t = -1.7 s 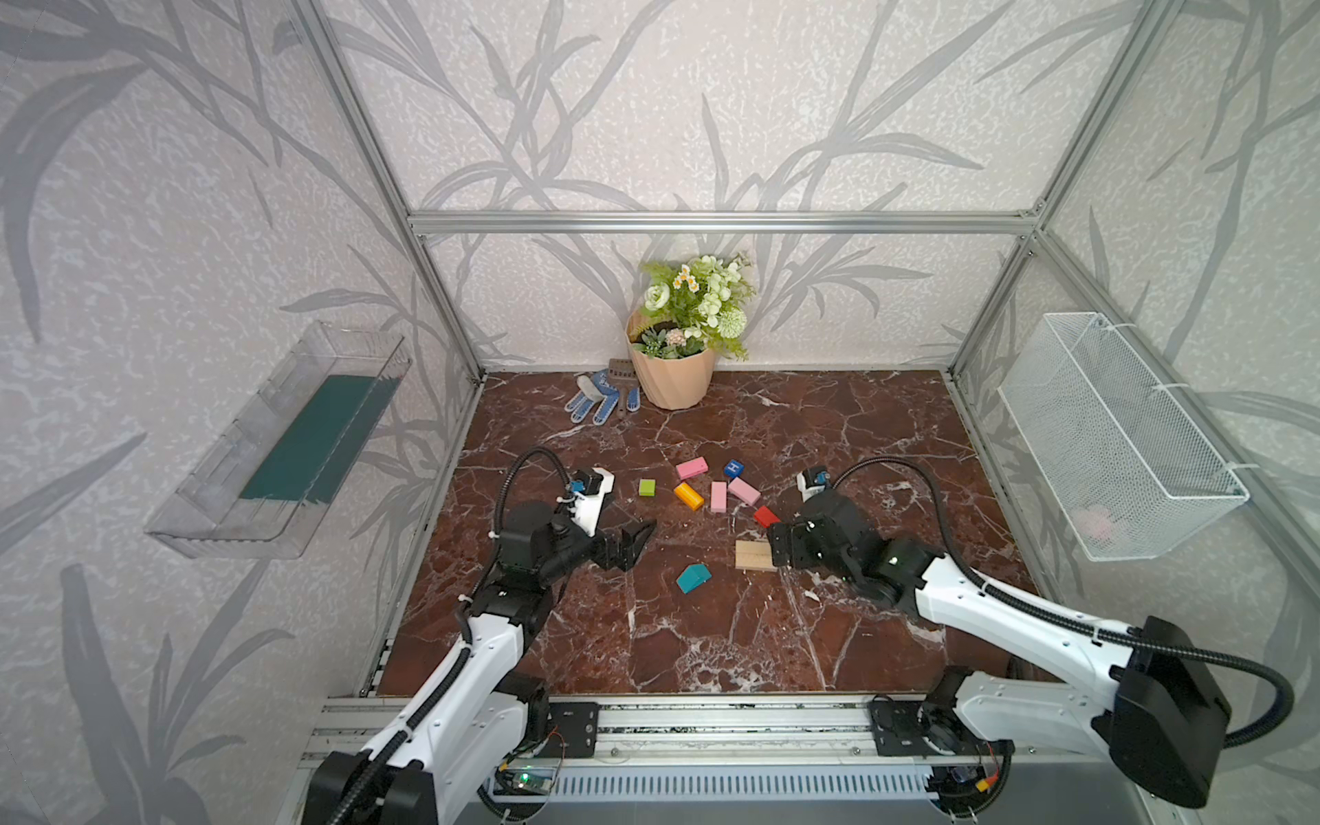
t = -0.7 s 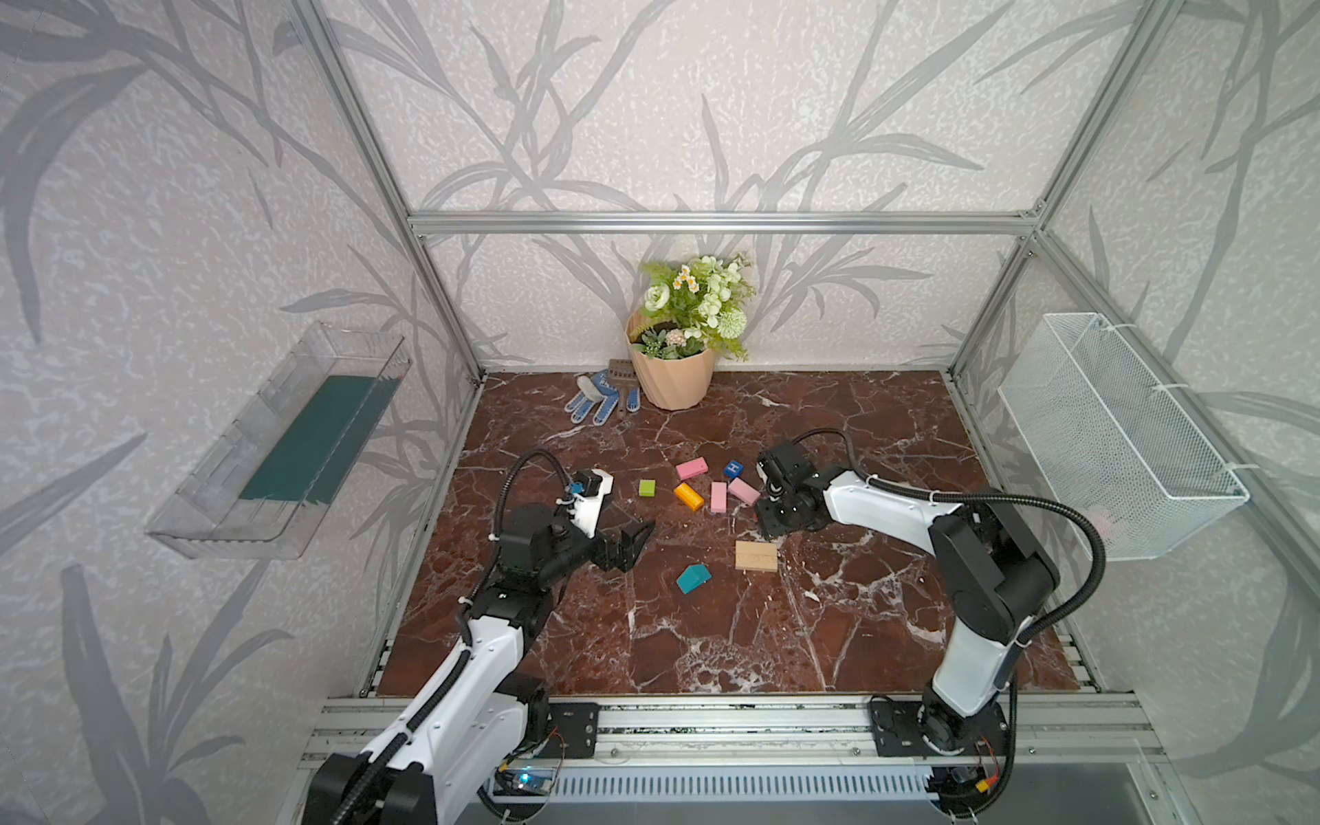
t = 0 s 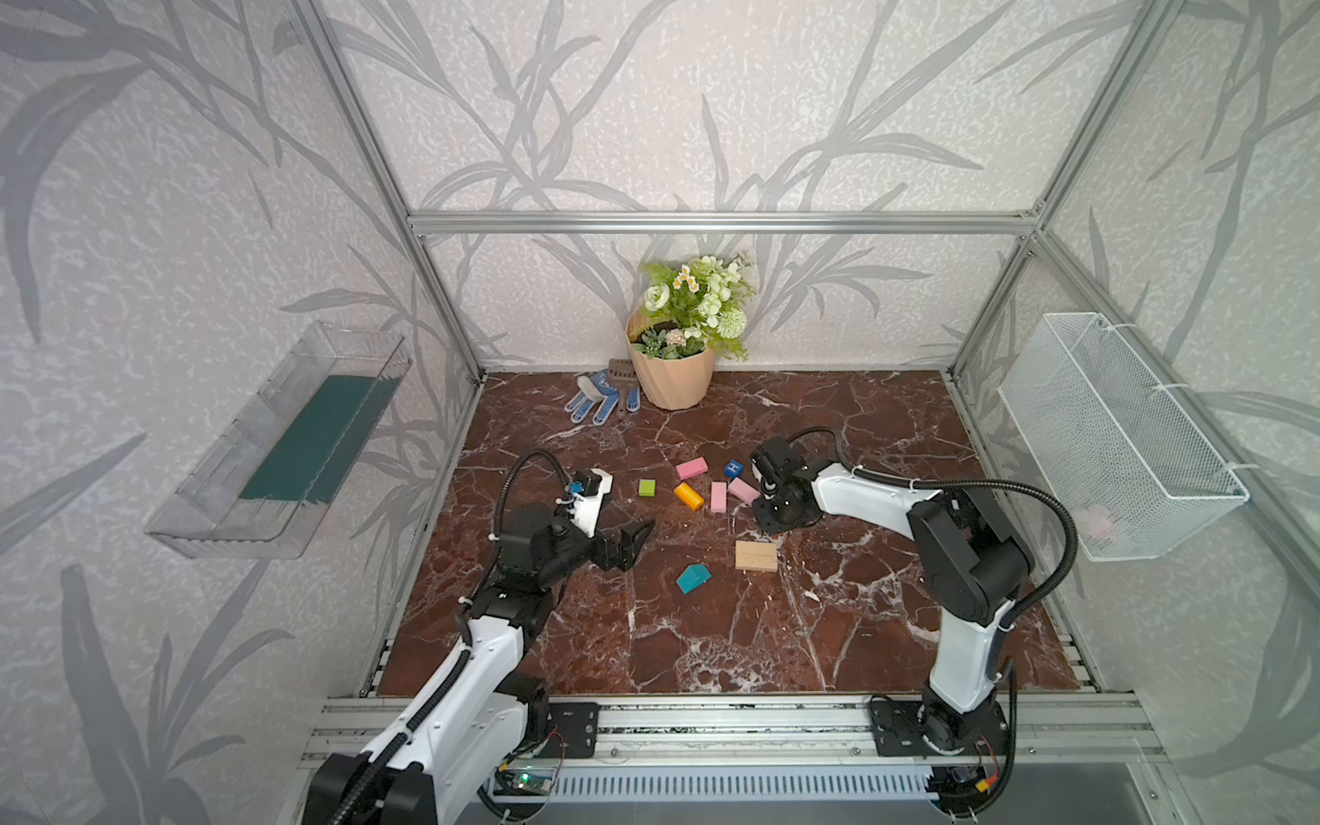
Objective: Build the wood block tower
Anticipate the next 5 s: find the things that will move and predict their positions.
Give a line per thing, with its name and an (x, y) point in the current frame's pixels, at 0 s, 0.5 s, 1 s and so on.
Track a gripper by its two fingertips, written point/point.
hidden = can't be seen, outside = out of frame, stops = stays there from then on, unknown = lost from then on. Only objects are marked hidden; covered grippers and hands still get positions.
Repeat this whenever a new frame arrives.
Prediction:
robot's right gripper: (766, 524)/(778, 520) (776, 522)/(789, 519) (794, 545)/(808, 544) (764, 557)/(779, 557) (741, 549)/(755, 549) stops

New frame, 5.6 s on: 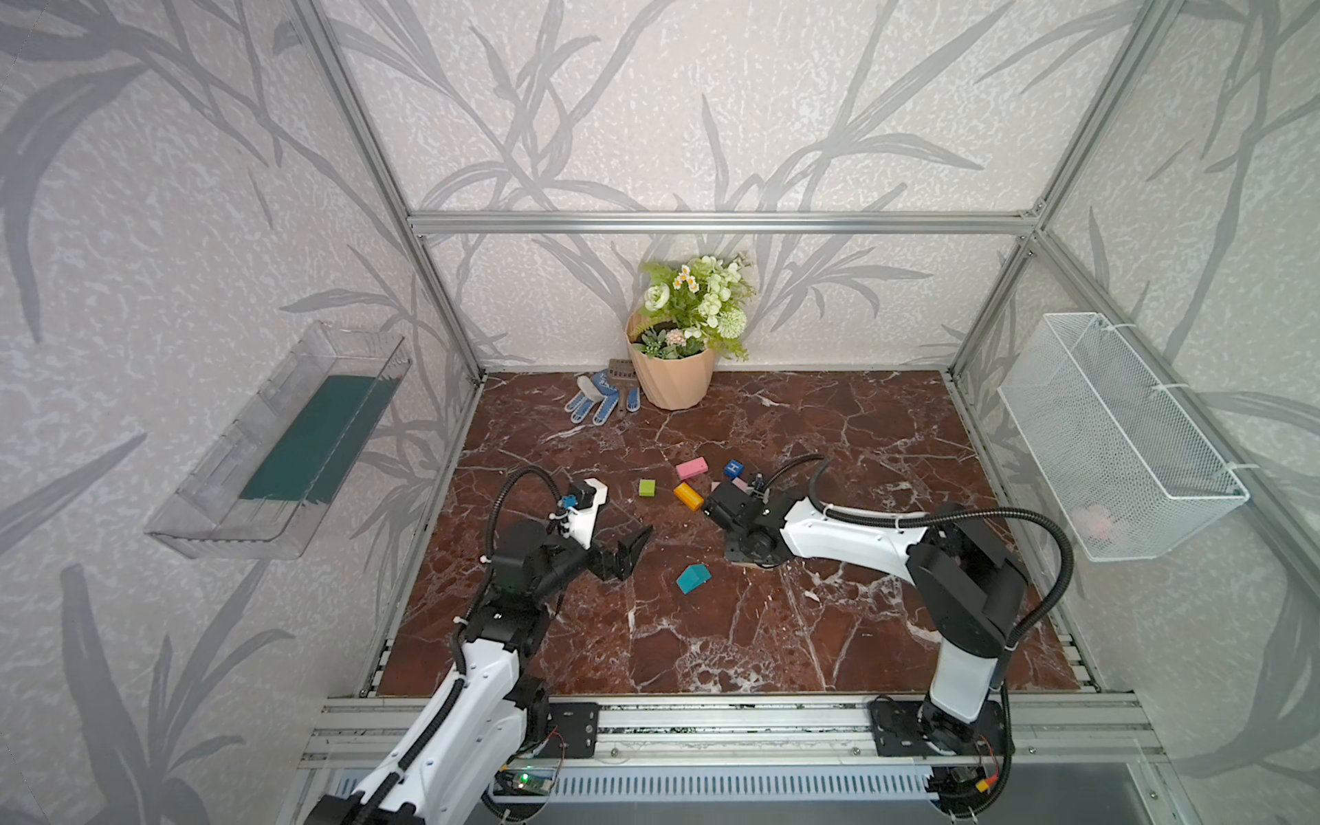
robot's right gripper: (742, 545)/(757, 546) (733, 545)/(762, 547) (736, 544)/(787, 548) (731, 551)/(780, 553) (728, 548)/(776, 549) stops

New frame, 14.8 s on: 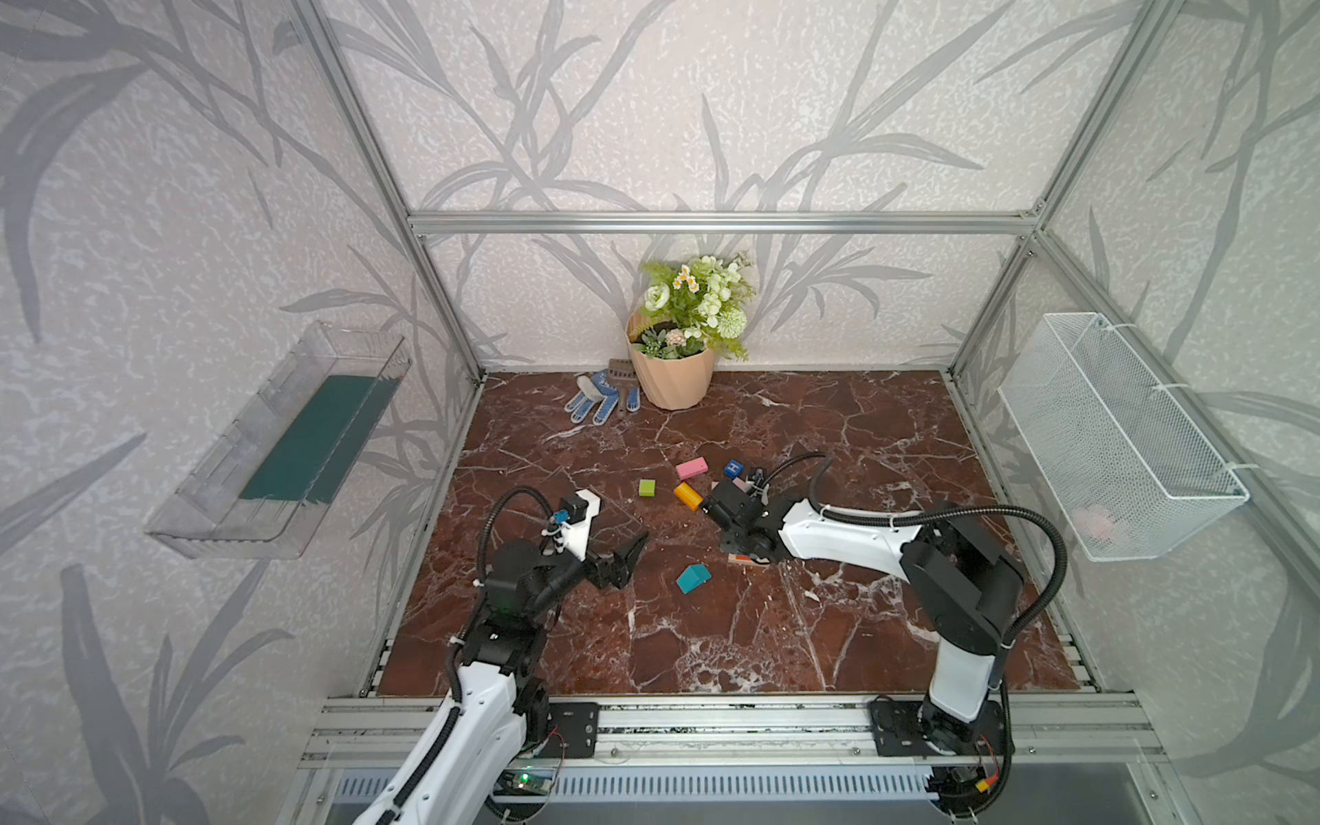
light pink rectangular block: (742, 491) hidden hidden (742, 491) hidden (759, 503) hidden hidden hidden hidden (761, 551)
robot's right gripper: (737, 534)/(752, 537) (728, 524)/(771, 529) (735, 486)/(775, 484) (726, 487)/(758, 478) (732, 491)/(751, 485) (752, 497)/(765, 493) (799, 523)/(814, 523) (810, 526)/(824, 530) (771, 539)/(785, 541) (758, 539)/(772, 541) (752, 537)/(766, 539)

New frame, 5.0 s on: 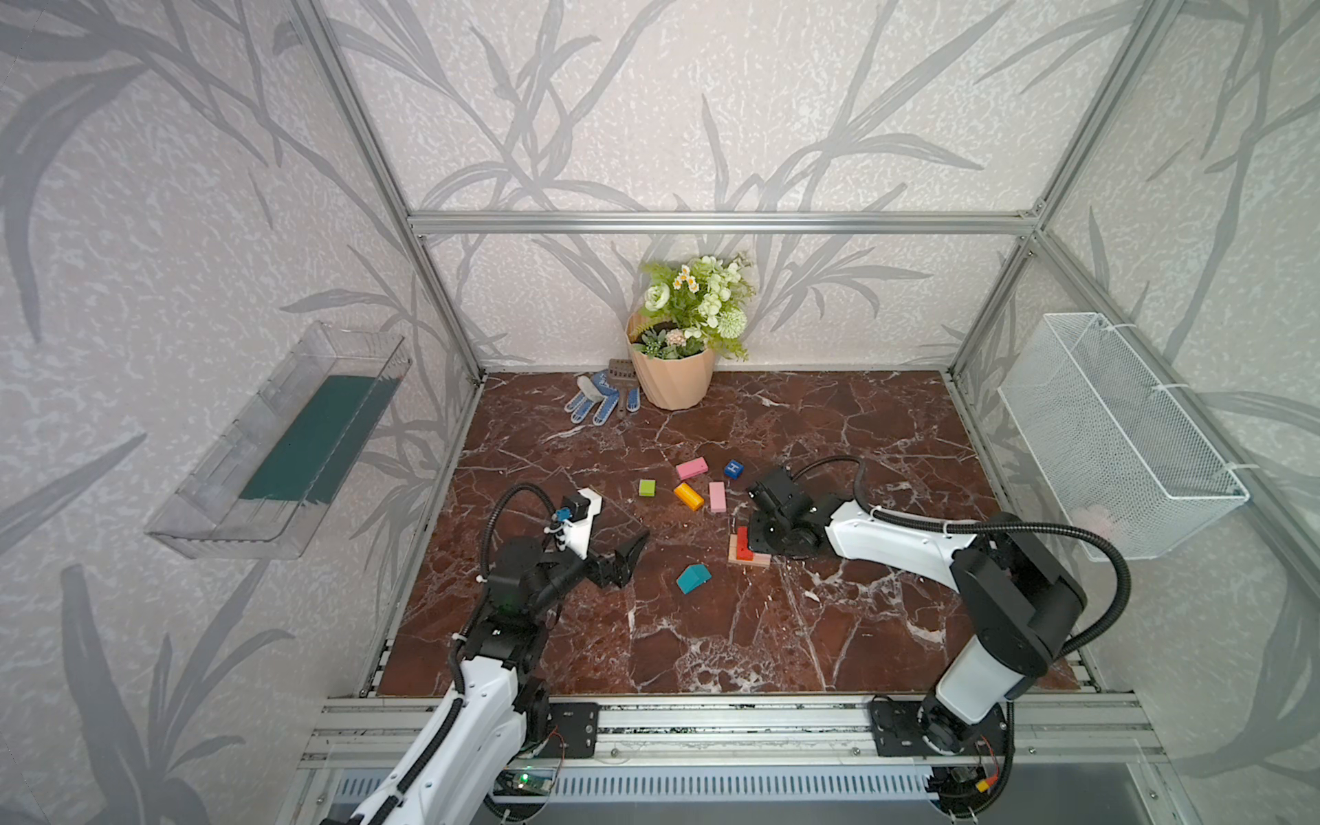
robot's right gripper: (752, 537)/(766, 539) (748, 537)/(769, 540) (745, 537)/(768, 540) (738, 540)/(764, 543) (738, 538)/(769, 541) (756, 556)/(781, 556) (762, 573)/(781, 572) (758, 570)/(776, 569) (756, 566)/(774, 565) (750, 564)/(778, 562) (723, 545)/(770, 541)

